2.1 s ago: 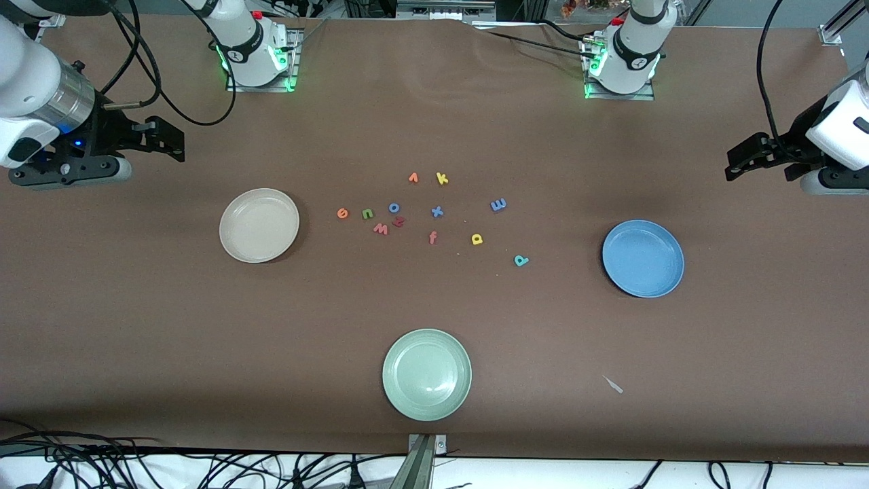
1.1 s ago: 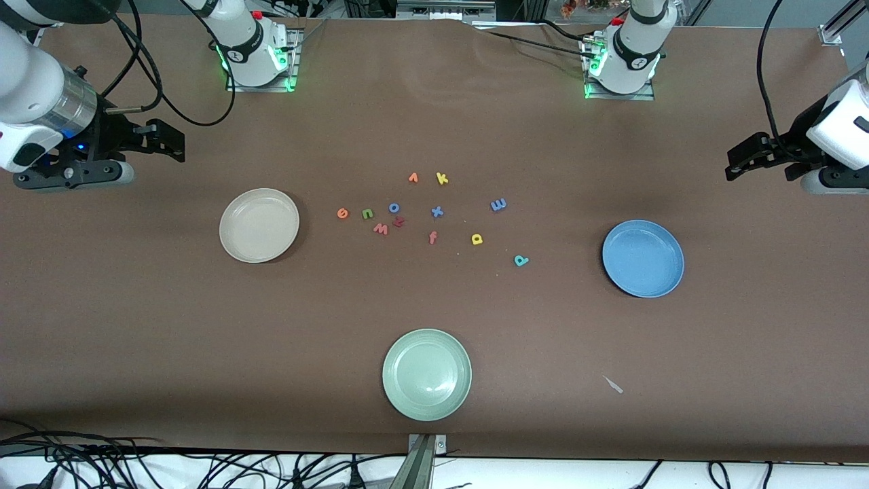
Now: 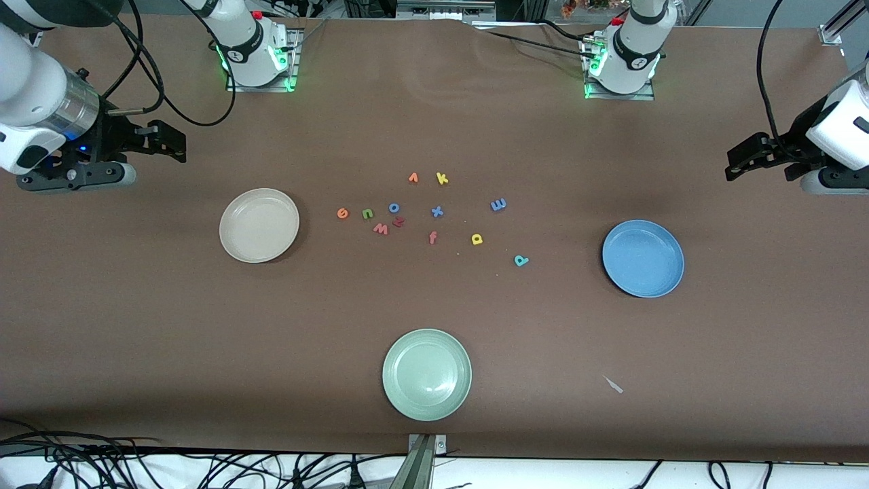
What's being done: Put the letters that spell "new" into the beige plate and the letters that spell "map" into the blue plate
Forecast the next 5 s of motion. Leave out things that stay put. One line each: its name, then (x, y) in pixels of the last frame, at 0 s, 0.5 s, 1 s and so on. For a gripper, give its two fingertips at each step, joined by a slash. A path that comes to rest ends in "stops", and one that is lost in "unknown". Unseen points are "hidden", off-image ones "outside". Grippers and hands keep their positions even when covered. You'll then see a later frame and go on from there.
robot's left gripper: (728, 175)/(784, 175) (728, 175)/(784, 175) (728, 175)/(783, 175) (728, 175)/(783, 175) (728, 175)/(783, 175) (728, 175)/(783, 175) (728, 175)/(783, 176) (727, 176)/(782, 176) (721, 180)/(775, 180) (632, 217)/(680, 216) (538, 240)/(579, 231)
robot's right gripper: (124, 160)/(179, 155) (125, 160)/(179, 155) (125, 159)/(179, 154) (126, 159)/(180, 154) (120, 162)/(176, 158) (118, 165)/(173, 161) (113, 166)/(168, 162) (106, 170)/(162, 167) (126, 180)/(179, 170) (166, 196)/(215, 190) (235, 215)/(281, 210)

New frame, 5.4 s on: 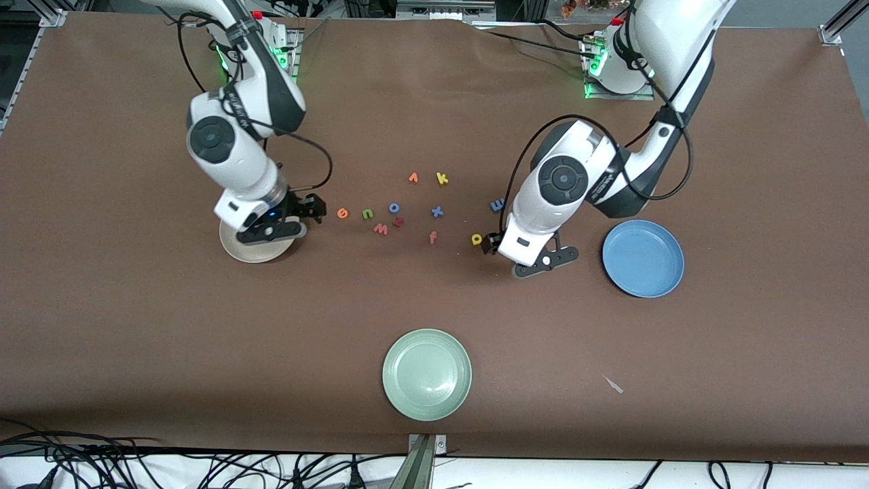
robot's left gripper: (493, 249)/(530, 238) (468, 250)/(501, 239) (463, 242)/(494, 230) (463, 238)/(486, 229) (467, 241)/(486, 234) (469, 241)/(483, 236) (471, 241)/(481, 238) (483, 249)/(493, 247) (549, 255)/(560, 253) (606, 255)/(617, 255) (624, 239)/(635, 239)
robot's right gripper: (276, 225)/(314, 220) (308, 209)/(344, 204) (318, 214)/(353, 208) (318, 215)/(352, 208) (318, 214)/(352, 207) (322, 219)/(355, 212) (322, 220)/(355, 213) (322, 218)/(352, 212) (324, 218)/(347, 213) (331, 217)/(341, 215) (310, 221)/(321, 218)

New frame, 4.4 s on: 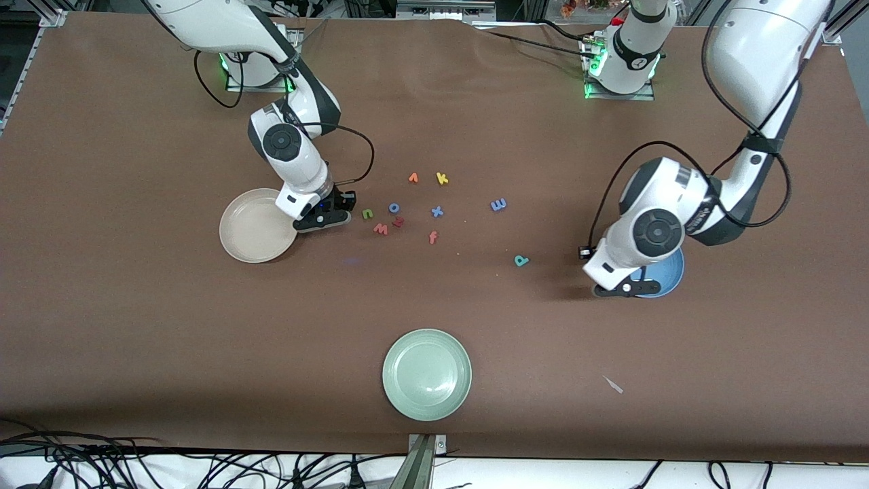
robot's left gripper: (594, 255)/(606, 255) (623, 244)/(634, 243) (615, 239)/(640, 238) (580, 237)/(617, 234) (523, 225)/(558, 217) (487, 210)/(519, 200) (483, 208)/(513, 197) (484, 207)/(509, 198) stops
robot's right gripper: (330, 217)/(342, 215) (321, 217)/(331, 215) (289, 225)/(300, 222) (275, 226)/(289, 221) (274, 224)/(300, 218) (332, 201)/(358, 200) (347, 204)/(373, 203) (352, 207)/(374, 205) (356, 210)/(375, 209) (362, 212)/(380, 211) (365, 213)/(377, 212)

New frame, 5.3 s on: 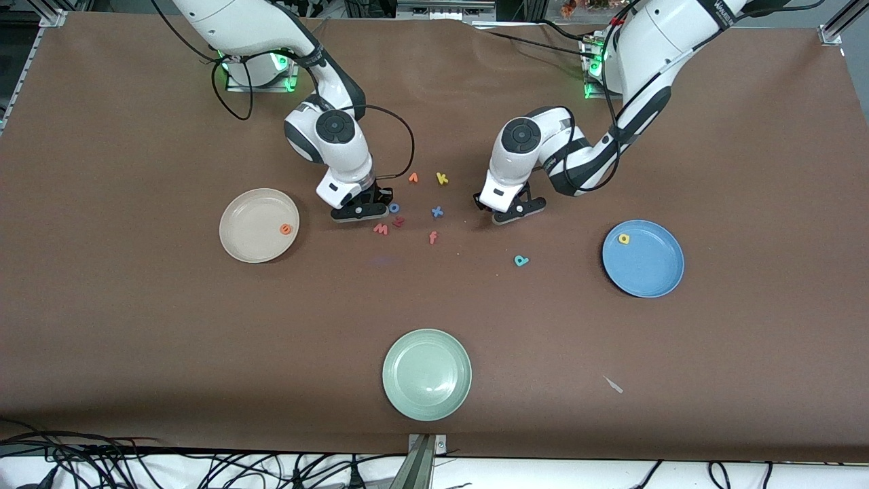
robot's left gripper: (489, 208)/(503, 203) (490, 208)/(503, 204) (510, 229)/(524, 223) (571, 246)/(587, 243) (626, 244)/(645, 246) (614, 248)/(652, 252) (565, 267)/(601, 260) (518, 273)/(550, 258) (505, 270)/(532, 256) (508, 266)/(532, 255) (509, 264)/(527, 255)
robot's right gripper: (365, 214)/(375, 213) (320, 230)/(330, 228) (259, 237)/(271, 233) (313, 219)/(337, 216) (360, 215)/(383, 215) (367, 218)/(390, 219) (366, 227)/(388, 227) (368, 228)/(388, 228) (371, 229)/(385, 229) (325, 240)/(340, 238) (245, 219)/(260, 215)

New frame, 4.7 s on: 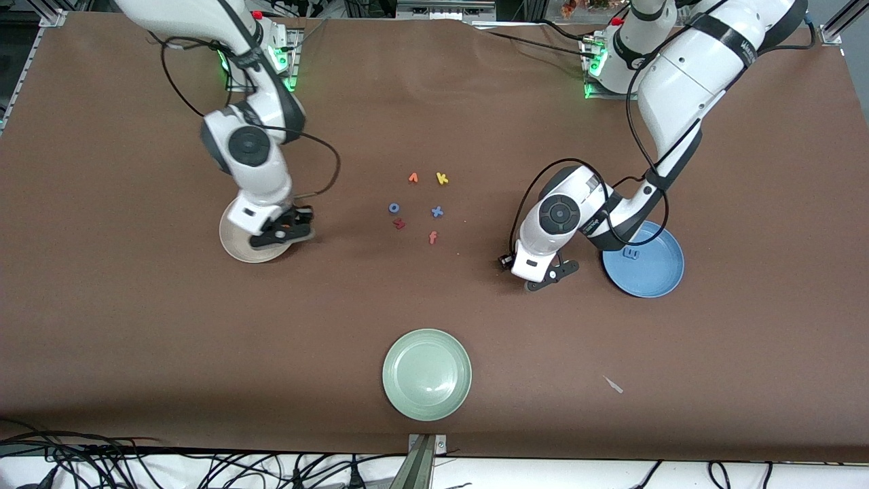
robot's left gripper: (508, 265)/(530, 255) (510, 263)/(526, 256) (511, 263)/(524, 257) (512, 262)/(524, 257) (514, 261)/(525, 256) (538, 263)/(550, 258) (607, 258)/(621, 256) (631, 252)/(656, 253) (652, 257)/(694, 256) (687, 253)/(731, 251) (702, 252)/(748, 248)
robot's right gripper: (278, 236)/(293, 233) (240, 208)/(259, 204) (219, 200)/(259, 195) (176, 189)/(225, 187) (121, 169)/(173, 170) (126, 165)/(178, 166) (124, 166)/(177, 166) (118, 172)/(171, 173) stops

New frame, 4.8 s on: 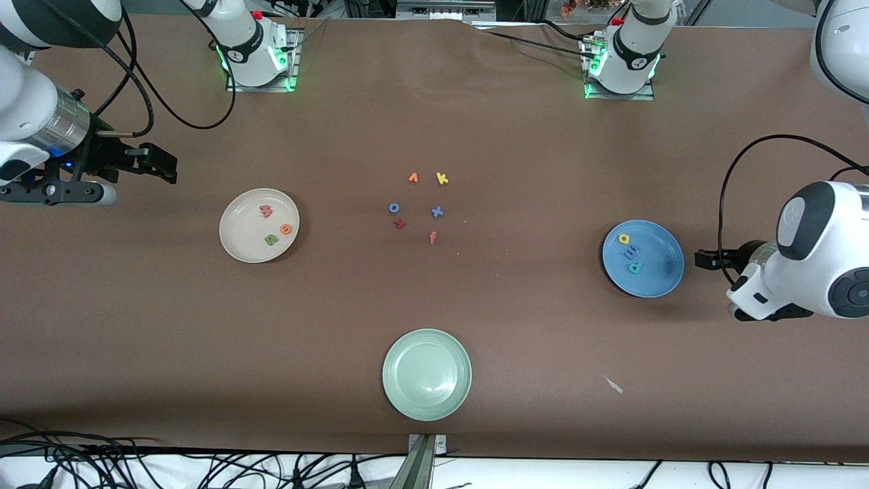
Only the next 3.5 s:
robot's left gripper: (702, 253)/(747, 249) (716, 247)/(762, 240) (741, 210)/(790, 198) (751, 196)/(804, 185) stops

